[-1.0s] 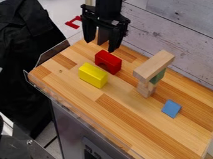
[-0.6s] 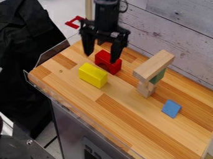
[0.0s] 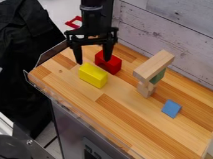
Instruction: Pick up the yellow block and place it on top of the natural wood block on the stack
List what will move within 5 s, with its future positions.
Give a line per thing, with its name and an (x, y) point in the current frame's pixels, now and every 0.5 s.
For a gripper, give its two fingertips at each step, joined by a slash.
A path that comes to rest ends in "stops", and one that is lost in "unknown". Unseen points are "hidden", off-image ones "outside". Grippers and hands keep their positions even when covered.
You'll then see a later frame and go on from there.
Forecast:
yellow rectangular block: (93, 75) (93, 75) (93, 75) (93, 75) (93, 75) (93, 76) (92, 54) (109, 32) (127, 29) (143, 38) (152, 46)
black robot gripper: (80, 64)/(107, 61) (85, 64)/(107, 58) (83, 69)/(103, 62) (82, 73)/(99, 65) (84, 74)/(101, 65) (85, 75)/(97, 69) (81, 52)/(97, 48) (100, 28)/(120, 29) (120, 21)/(138, 29) (138, 28)/(153, 39) (149, 37)/(162, 49)

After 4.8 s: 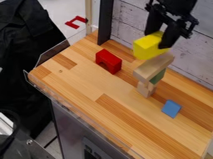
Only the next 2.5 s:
yellow rectangular block: (151, 45) (154, 49) (156, 53) (157, 56) stops
black robot gripper: (148, 36)/(162, 48) (151, 39)/(164, 51) (153, 42)/(168, 56) (152, 42)/(170, 56) (137, 22)/(159, 33) (125, 6)/(151, 15)

